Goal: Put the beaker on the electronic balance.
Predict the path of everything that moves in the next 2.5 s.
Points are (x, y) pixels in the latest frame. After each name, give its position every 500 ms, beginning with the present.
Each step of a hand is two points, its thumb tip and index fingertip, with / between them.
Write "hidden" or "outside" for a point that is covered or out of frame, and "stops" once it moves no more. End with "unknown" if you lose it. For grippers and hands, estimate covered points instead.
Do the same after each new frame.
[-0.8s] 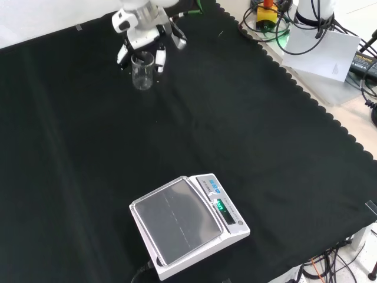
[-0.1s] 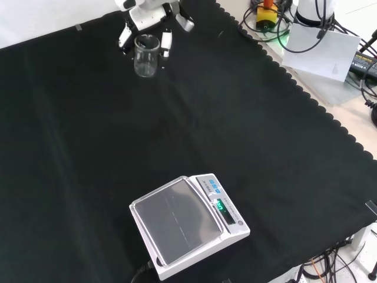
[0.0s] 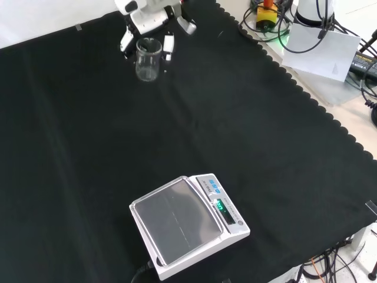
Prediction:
clear glass beaker: (148, 60) (158, 101) (169, 146) (183, 188) (194, 205) (196, 203)
white robot hand: (165, 64)/(133, 58) (176, 104)/(142, 102) (188, 147)/(153, 150) (202, 186)/(167, 197) (213, 202)/(177, 219) (217, 199)/(171, 226)

